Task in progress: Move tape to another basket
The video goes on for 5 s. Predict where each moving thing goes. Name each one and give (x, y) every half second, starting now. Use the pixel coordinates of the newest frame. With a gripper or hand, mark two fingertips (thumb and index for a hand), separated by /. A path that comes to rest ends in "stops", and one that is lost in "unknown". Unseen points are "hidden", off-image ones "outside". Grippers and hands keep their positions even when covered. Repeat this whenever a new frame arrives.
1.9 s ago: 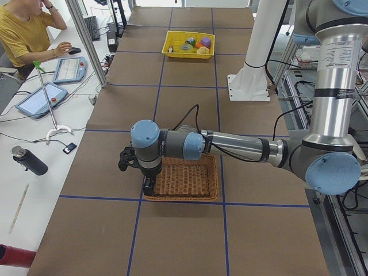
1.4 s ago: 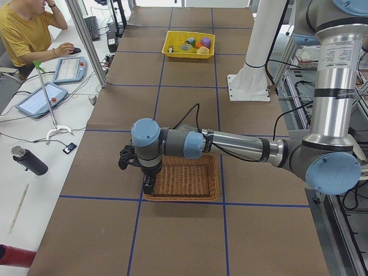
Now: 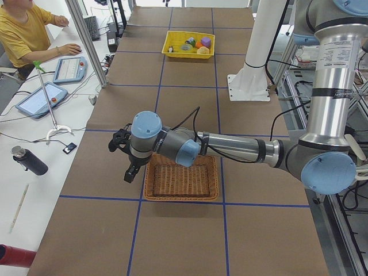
yellow tape roll: (186, 48) (186, 48) (186, 48) (186, 48) (186, 48) (186, 48) (179, 49) (172, 49) (168, 52) (171, 63) (175, 74)
human hand (farther) on the left: (64, 25)/(68, 24) (66, 29)/(69, 30) (67, 34)/(70, 35) (68, 38)/(71, 40) stops
robot's left gripper: (130, 179)/(142, 161) (130, 179)/(141, 161) (130, 178)/(141, 161) (130, 179)/(141, 161) (130, 179)/(141, 161) (130, 179)/(141, 162) (130, 179)/(142, 162) (128, 174)/(140, 157) (130, 149)/(141, 134) (141, 116)/(150, 101) (158, 91)/(166, 76)
robot's right gripper: (165, 8)/(162, 4) (171, 23)/(166, 20) (179, 37)/(173, 33) (183, 44)/(178, 40) (184, 47)/(181, 45) (182, 45)/(180, 44) (173, 35)/(172, 34) (165, 39)/(164, 38) (167, 53)/(166, 52) (169, 63)/(168, 61) (171, 67)/(170, 66)

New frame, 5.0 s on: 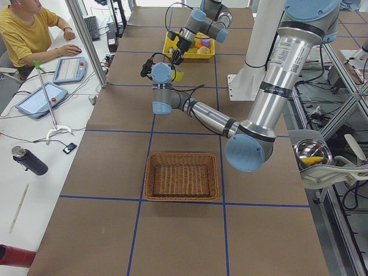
yellow tape roll: (175, 75) (175, 77) (175, 77) (176, 78) (177, 80) (178, 83) (177, 85) hidden hidden hidden (178, 156)
human hand (nearer) on the right: (75, 47)/(81, 49) (75, 47)/(81, 49) (75, 47)/(81, 49) (75, 47)/(81, 49) (75, 47)/(81, 49) (75, 47)/(81, 49) (75, 46)/(81, 48) (76, 42)/(82, 44) (76, 39)/(82, 40) (76, 37)/(82, 39) (75, 36)/(80, 38)
robot's left gripper: (159, 90)/(167, 75) (166, 83)/(175, 69) (170, 82)/(179, 69) (172, 80)/(178, 72) (172, 81)/(177, 73) (172, 83)/(177, 75) (169, 87)/(174, 79) (163, 107)/(167, 98) (169, 131)/(171, 121) (174, 152)/(173, 141) (174, 163)/(172, 153)
robot's right gripper: (171, 68)/(170, 66) (171, 70)/(170, 69) (170, 71)/(169, 69) (171, 70)/(170, 69) (174, 69)/(170, 66) (178, 62)/(173, 59) (163, 52)/(161, 47) (150, 34)/(149, 27) (148, 17)/(146, 11) (154, 2)/outside outside

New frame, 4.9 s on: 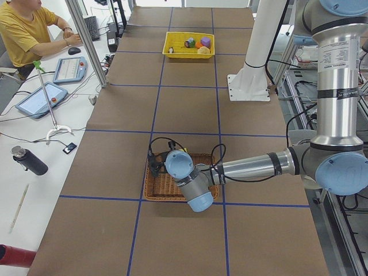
yellow tape roll: (178, 155) (177, 161) (177, 166) (177, 170) (174, 171) hidden hidden hidden hidden hidden hidden
human hand (nearer) on the right: (76, 36)/(81, 38) (72, 36)/(77, 39) (74, 43)/(79, 45) (75, 47)/(81, 49) (75, 47)/(81, 49) (75, 47)/(81, 49) (75, 47)/(81, 49) (75, 47)/(81, 49) (75, 47)/(81, 49) (73, 45)/(79, 47) (71, 43)/(77, 45)
robot's left gripper: (174, 162)/(172, 151) (174, 168)/(172, 157) (176, 173)/(174, 162) (177, 177)/(176, 166) (177, 185)/(176, 168) (174, 184)/(174, 165) (156, 173)/(158, 153) (138, 176)/(144, 156) (125, 193)/(135, 174) (125, 205)/(136, 186) (144, 219)/(150, 198)
robot's right gripper: outside (174, 1)/outside (175, 1)/outside (175, 1)/outside (175, 1)/outside (175, 1)/outside (176, 1)/outside stops

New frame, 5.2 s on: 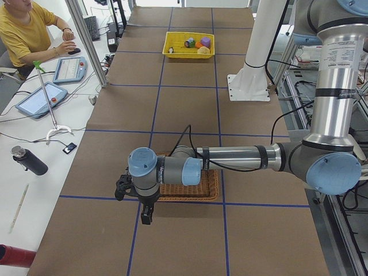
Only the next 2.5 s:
human hand (nearer) on the right: (71, 43)/(76, 44) (59, 49)/(63, 50) (46, 55)/(50, 56) (39, 58)/(43, 59) stops
robot's left gripper: (149, 220)/(154, 198) (151, 207)/(155, 186) (151, 197)/(154, 176) stops

